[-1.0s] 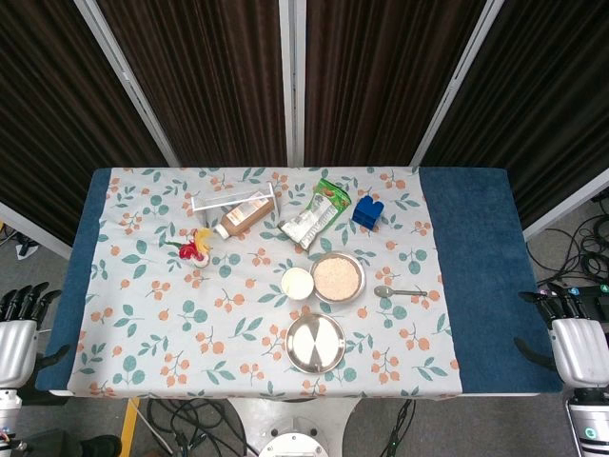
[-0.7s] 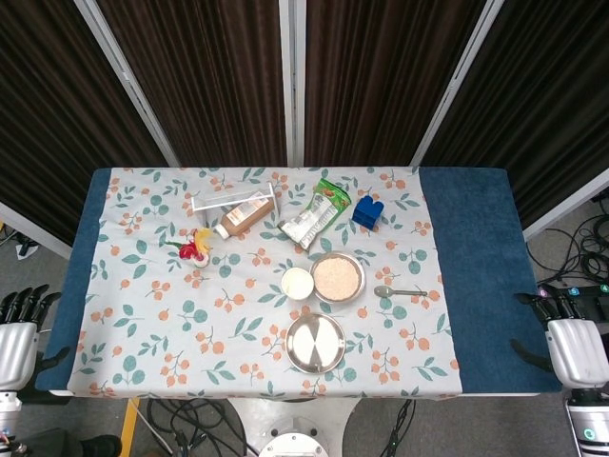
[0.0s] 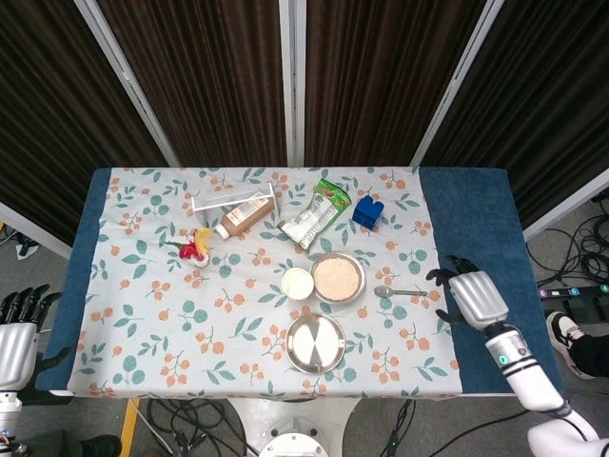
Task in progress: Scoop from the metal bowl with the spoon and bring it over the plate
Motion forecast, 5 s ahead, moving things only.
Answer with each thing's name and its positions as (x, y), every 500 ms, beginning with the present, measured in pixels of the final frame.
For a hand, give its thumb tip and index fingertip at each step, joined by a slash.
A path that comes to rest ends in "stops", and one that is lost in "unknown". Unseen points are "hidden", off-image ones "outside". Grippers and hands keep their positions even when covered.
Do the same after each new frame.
metal spoon: (398, 291) (398, 291) (398, 291) (398, 291) (399, 289) (407, 278) (374, 267) (360, 265) (343, 265) (349, 264) (353, 260)
right robot hand: (437, 310)/(427, 278) (417, 303)/(409, 277) (410, 301)/(405, 285) (408, 297)/(404, 287) (406, 295)/(402, 288) (418, 282)/(412, 274) (381, 268)/(374, 261) (366, 265)/(359, 258) (349, 264)/(341, 256) (356, 265)/(348, 257) (361, 262)/(349, 252)

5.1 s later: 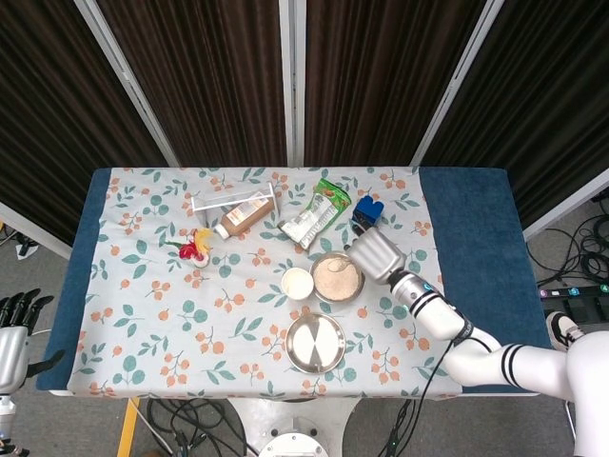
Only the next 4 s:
metal spoon: (353, 259) (328, 264) (315, 266) (303, 264) (305, 267) (314, 265) (321, 278) (320, 327) (319, 332)
right robot hand: (362, 261)/(349, 251) (336, 263)/(325, 254) (322, 261)/(316, 253) (311, 257)/(308, 249) (314, 260)/(311, 253) (324, 260)/(320, 252) (324, 278)/(312, 270) (319, 328)/(308, 314) (319, 335)/(308, 324)

